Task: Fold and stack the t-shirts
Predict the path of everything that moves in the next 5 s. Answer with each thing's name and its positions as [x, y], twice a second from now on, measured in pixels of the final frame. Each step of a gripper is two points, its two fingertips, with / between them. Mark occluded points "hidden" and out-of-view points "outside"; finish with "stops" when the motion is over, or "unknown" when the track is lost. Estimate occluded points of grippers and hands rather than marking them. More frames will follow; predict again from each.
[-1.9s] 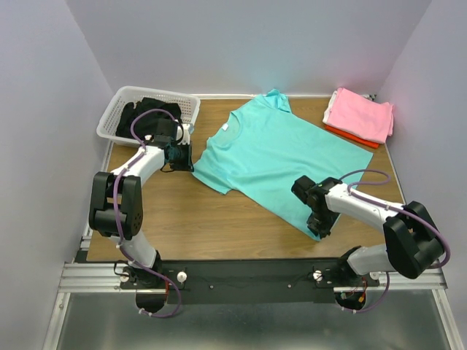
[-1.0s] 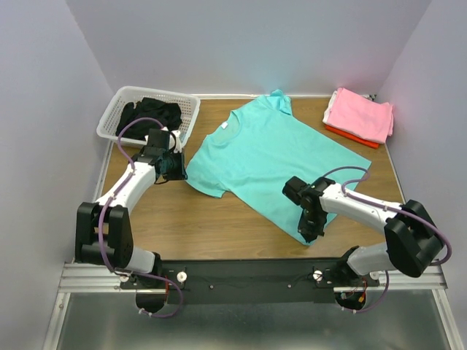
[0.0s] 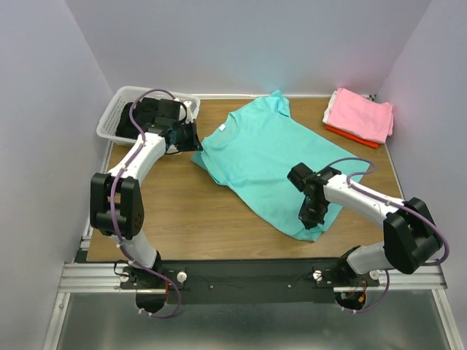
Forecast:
turquoise t-shirt: [279, 160] [282, 158] [283, 156] [283, 155] [284, 155] [284, 155] [284, 155] [282, 156] [272, 165] [266, 173] [264, 176]
robot's left gripper: [202, 148]/[202, 148] [216, 131]/[216, 131] [232, 110]/[232, 110] [237, 110]/[237, 110] [243, 111]/[243, 111] [243, 110]/[250, 109] [237, 124]/[245, 124] [233, 143]/[242, 144] [219, 160]/[229, 161] [212, 180]/[223, 181] [220, 151]/[231, 152]
robot's right gripper: [308, 228]/[308, 228] [322, 213]/[322, 213] [334, 210]/[334, 210] [341, 198]/[341, 198] [341, 197]/[341, 197] [340, 194]/[345, 197] [334, 172]/[347, 180] [313, 185]/[324, 193] [313, 196]/[324, 206] [321, 201]/[333, 211] [316, 176]/[329, 183]

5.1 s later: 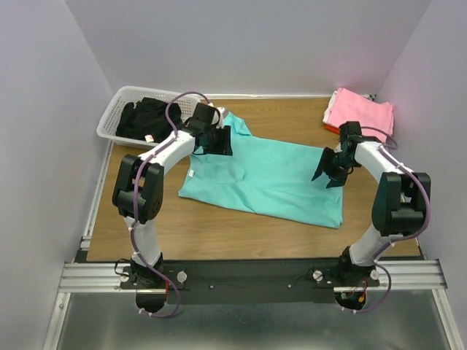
turquoise t-shirt: [264, 176] [264, 180] [271, 200] [270, 202] [269, 204] [269, 205] [269, 205] [271, 204] [274, 203] stops
robot's left gripper: [221, 153]/[232, 154] [216, 180]/[226, 180] [223, 206]/[234, 206] [226, 186]/[241, 186] [222, 142]/[234, 141] [222, 130]/[235, 129] [222, 129]/[235, 127] [223, 134]/[235, 133] [221, 141]/[232, 140] [221, 136]/[230, 135] [224, 138]/[227, 138]
robot's right gripper: [313, 180]/[326, 186] [314, 193]/[328, 199] [323, 209]/[339, 215] [328, 191]/[344, 198] [337, 161]/[346, 164] [338, 158]/[346, 161] [337, 163]/[344, 166] [341, 164]/[341, 164] [351, 168]/[351, 168] stops

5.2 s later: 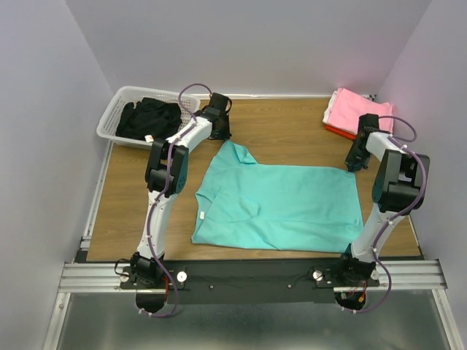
turquoise t-shirt: [276, 203] [275, 197] [271, 182] [274, 172] [275, 176] [276, 181] [277, 184] stops
robot's left gripper: [225, 139]/[227, 139] [230, 143]/[230, 143] [227, 110]/[227, 110] [226, 114]/[226, 114] [219, 126]/[219, 126] [214, 144]/[214, 144] [215, 156]/[215, 156] [213, 173]/[215, 172] [208, 182]/[218, 178] [206, 159]/[218, 156] [205, 161]/[216, 158]
robot's right gripper: [351, 171]/[351, 171] [349, 170]/[349, 170] [346, 151]/[346, 151] [344, 135]/[344, 135] [345, 143]/[345, 143] [352, 147]/[352, 147] [352, 158]/[352, 158] [354, 166]/[355, 167] [349, 159]/[359, 164] [335, 158]/[344, 163] [332, 160]/[341, 165]

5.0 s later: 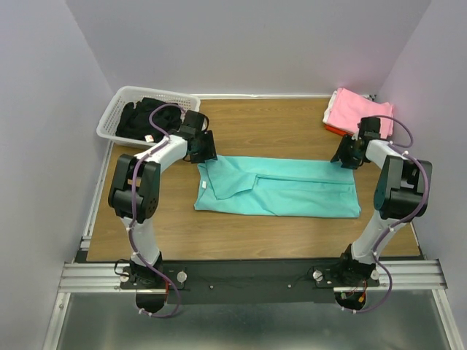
turquoise t-shirt: [277, 186] [277, 186] [279, 187] [279, 187] [279, 187] [281, 186] [280, 181] [277, 176] [277, 176] [274, 177] [272, 176]
robot's left gripper: [205, 161]/[216, 158] [207, 160]/[210, 159] [207, 164]/[207, 164] [209, 143]/[220, 141] [224, 162]/[235, 161] [229, 168]/[240, 167] [241, 138]/[250, 137] [238, 129]/[248, 128] [233, 157]/[243, 155] [240, 143]/[249, 142] [244, 138]/[252, 137]
robot's right gripper: [332, 161]/[341, 165] [334, 162]/[343, 167] [336, 163]/[346, 168] [333, 164]/[343, 168] [323, 163]/[332, 168] [318, 174]/[326, 179] [316, 193]/[324, 200] [315, 184]/[324, 190] [304, 189]/[312, 193] [291, 203]/[299, 207] [285, 205]/[294, 209]

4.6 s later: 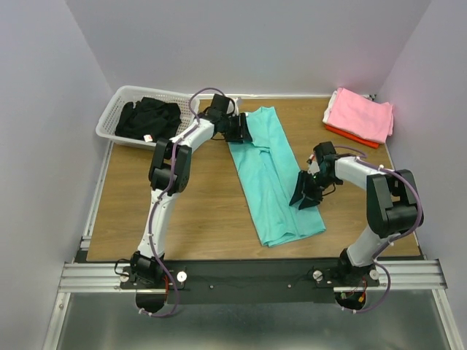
turquoise t-shirt: [274, 177] [272, 176] [271, 175] [271, 175] [270, 172] [268, 168] stops
robot's left gripper: [241, 141]/[250, 140] [244, 138]/[252, 137] [243, 138]/[252, 136] [240, 147]/[250, 146] [250, 155]/[260, 153] [251, 147]/[260, 146] [244, 138]/[254, 138] [223, 199]/[235, 199] [231, 210]/[242, 210] [235, 221]/[247, 222] [243, 228]/[249, 229]
robot's right gripper: [290, 204]/[299, 208] [284, 205]/[293, 209] [280, 192]/[290, 196] [289, 205]/[299, 208] [286, 210]/[296, 212] [280, 199]/[290, 202] [289, 206]/[299, 209] [297, 223]/[308, 225] [298, 223]/[303, 224] [300, 227]/[302, 227] [300, 227]/[302, 227]

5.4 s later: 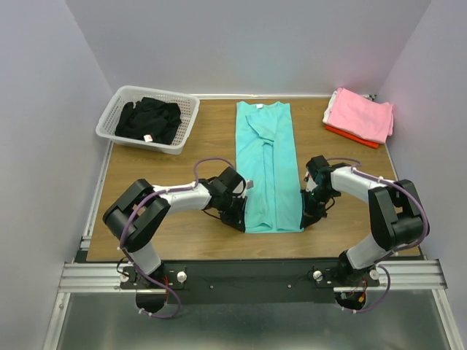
turquoise t-shirt: [269, 168] [269, 163] [267, 150] [266, 144] [266, 139] [266, 133] stops
robot's left gripper: [245, 231]/[245, 231] [248, 214]/[248, 214] [245, 191]/[245, 191] [242, 171]/[242, 171] [239, 152]/[239, 152] [242, 145]/[242, 145] [245, 139]/[245, 139] [242, 134]/[242, 134] [243, 128]/[249, 127] [233, 122]/[241, 121] [230, 155]/[239, 155]
robot's right gripper: [301, 227]/[301, 227] [300, 214]/[300, 214] [297, 191]/[297, 191] [293, 168]/[293, 168] [289, 152]/[289, 152] [294, 144]/[294, 144] [295, 144]/[295, 144] [293, 138]/[293, 138] [290, 133]/[296, 134] [285, 126]/[296, 129] [288, 155]/[300, 158]

